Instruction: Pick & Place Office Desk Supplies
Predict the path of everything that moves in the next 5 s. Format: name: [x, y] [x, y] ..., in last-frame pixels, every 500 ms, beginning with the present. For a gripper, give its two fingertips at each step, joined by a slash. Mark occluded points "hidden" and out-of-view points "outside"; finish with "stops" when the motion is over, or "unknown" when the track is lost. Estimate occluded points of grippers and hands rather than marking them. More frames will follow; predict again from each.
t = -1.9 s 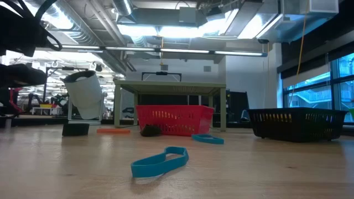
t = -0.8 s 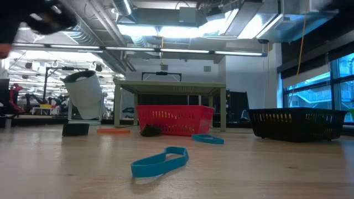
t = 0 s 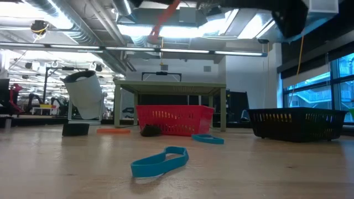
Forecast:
orange rubber band: [164, 20] [180, 18] [187, 15] [193, 11] [221, 22] [297, 51] hidden hidden hidden hidden hidden
robot's left gripper: outside [190, 5]/[190, 5] outside outside outside [124, 30]/[114, 20] [124, 61]/[115, 56] [109, 95]/[98, 92] [97, 94]/[87, 93] [78, 98]/[71, 94] [74, 98]/[66, 94]
robot's right gripper: outside/[220, 3] outside/[199, 5] outside/[192, 10] outside/[187, 0] outside [276, 41]/[276, 41] outside outside outside outside outside

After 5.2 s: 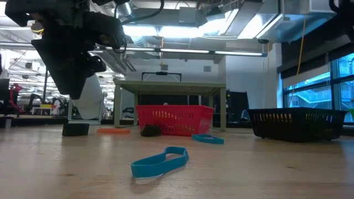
wide black band: [75, 130] [75, 130] [74, 130] [73, 129] [85, 100] [93, 82] hidden hidden hidden hidden hidden
robot's left gripper: [75, 98]/[66, 94] [76, 98]/[70, 94] [76, 117]/[67, 117] [72, 135]/[62, 138] [57, 129]/[57, 129] [133, 10]/[133, 10] outside outside outside outside outside
robot's right gripper: outside outside [319, 25]/[320, 37] [312, 11]/[313, 26] outside outside outside outside outside outside outside

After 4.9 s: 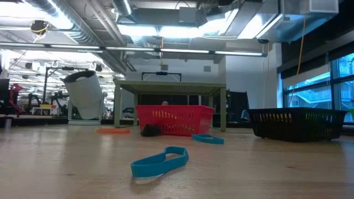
wide black band: hidden [273, 7] [326, 8] hidden hidden hidden hidden hidden hidden hidden hidden
robot's left gripper: outside outside outside [117, 16]/[97, 3] [122, 47]/[107, 41] [121, 76]/[106, 72] [134, 76]/[117, 75] [130, 98]/[116, 98] [106, 103]/[99, 101] [102, 108]/[99, 108] [106, 120]/[101, 120]

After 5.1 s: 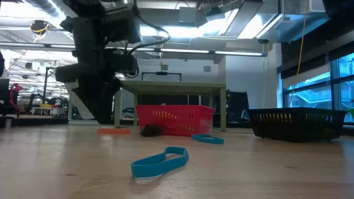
orange rubber band: [113, 131] [113, 131] [113, 131] [112, 121] [111, 74] [124, 26] [122, 11] [126, 4] hidden hidden hidden
robot's left gripper: [108, 121]/[102, 122] [108, 129]/[101, 131] [105, 135]/[103, 136] [89, 131]/[88, 131] [102, 68]/[102, 68] [120, 12]/[120, 12] outside outside outside outside outside
robot's right gripper: outside outside outside outside outside/[298, 5] outside outside outside outside outside outside

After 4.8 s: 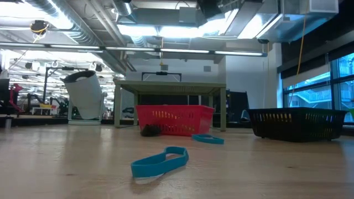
robot's left gripper: outside outside outside [120, 25]/[101, 13] [156, 19]/[137, 12] [159, 81]/[133, 82] [163, 93]/[118, 98] [164, 105]/[118, 111] [170, 105]/[128, 110] [168, 104]/[125, 109] [163, 105]/[119, 109]

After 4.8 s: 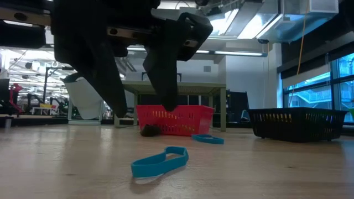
blue rubber band: [160, 162] [160, 162] [160, 162] [159, 161] [152, 158] [146, 155] [161, 71] hidden hidden hidden hidden
robot's left gripper: [165, 105]/[120, 109] [157, 109]/[112, 113] [158, 108]/[114, 111] [172, 109]/[126, 120] [150, 155]/[110, 167] [123, 165]/[123, 165] [157, 52]/[157, 52] outside outside outside outside
robot's right gripper: outside outside outside outside/[325, 5] outside outside outside outside outside outside outside

